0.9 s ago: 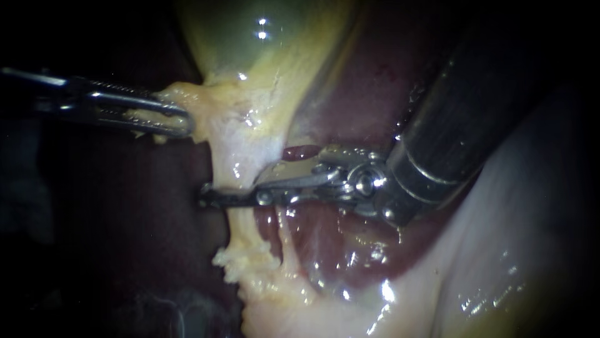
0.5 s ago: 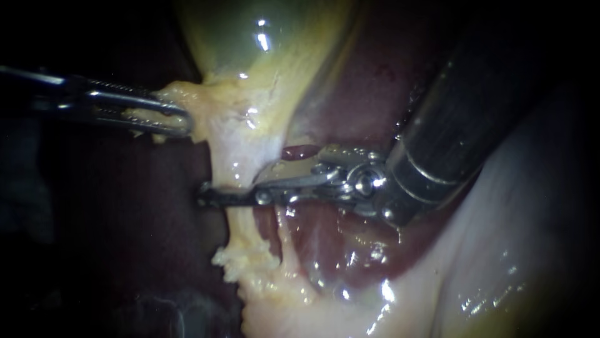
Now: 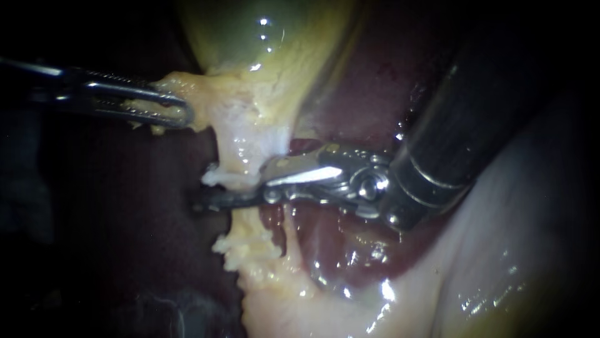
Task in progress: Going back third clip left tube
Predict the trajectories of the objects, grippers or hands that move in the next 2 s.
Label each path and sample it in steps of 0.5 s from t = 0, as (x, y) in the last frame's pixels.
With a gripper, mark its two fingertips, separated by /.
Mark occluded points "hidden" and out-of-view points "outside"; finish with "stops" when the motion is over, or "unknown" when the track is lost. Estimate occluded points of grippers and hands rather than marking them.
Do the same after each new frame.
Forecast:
white surgical clip: (235, 177) (251, 176) (243, 176) stops
thick pale tissue tube: (245, 198) (257, 197) (249, 199) stops
right gripper: (208, 170)/(194, 206) (227, 165)/(215, 219) (263, 167)/(258, 230) (296, 174)/(295, 234) (339, 164)/(340, 224)

